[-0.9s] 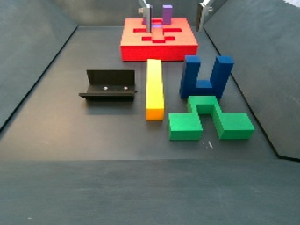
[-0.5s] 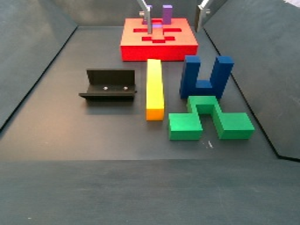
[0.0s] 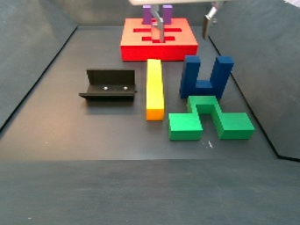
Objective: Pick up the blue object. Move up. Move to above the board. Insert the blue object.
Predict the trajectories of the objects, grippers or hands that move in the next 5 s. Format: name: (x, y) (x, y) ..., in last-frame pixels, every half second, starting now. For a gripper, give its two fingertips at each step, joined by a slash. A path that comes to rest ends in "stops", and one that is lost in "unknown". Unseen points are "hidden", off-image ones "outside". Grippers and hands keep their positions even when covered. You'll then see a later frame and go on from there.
blue U-shaped block: (206, 78) (206, 78) (206, 78) (206, 77) (205, 76) (205, 75) (204, 74) (203, 68) (211, 37) (222, 1) hidden
gripper: (161, 39)/(201, 37) (169, 51)/(207, 50) (169, 61)/(206, 59) (169, 68)/(205, 67) (179, 71)/(195, 70) (180, 69)/(196, 68) (177, 68)/(193, 68) (176, 67)/(192, 67) (182, 26)/(201, 26) outside outside

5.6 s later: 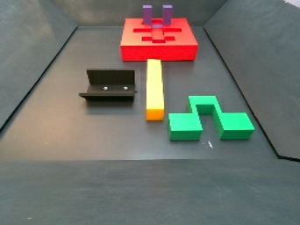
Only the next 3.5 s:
blue U-shaped block: hidden hidden (155, 2) (154, 15) (157, 19) (159, 23) (159, 27) (158, 35)
gripper: outside outside outside (133, 7)/(146, 8) (137, 15)/(150, 15) (140, 16)/(152, 16) (139, 21)/(152, 21) (139, 31)/(151, 31)

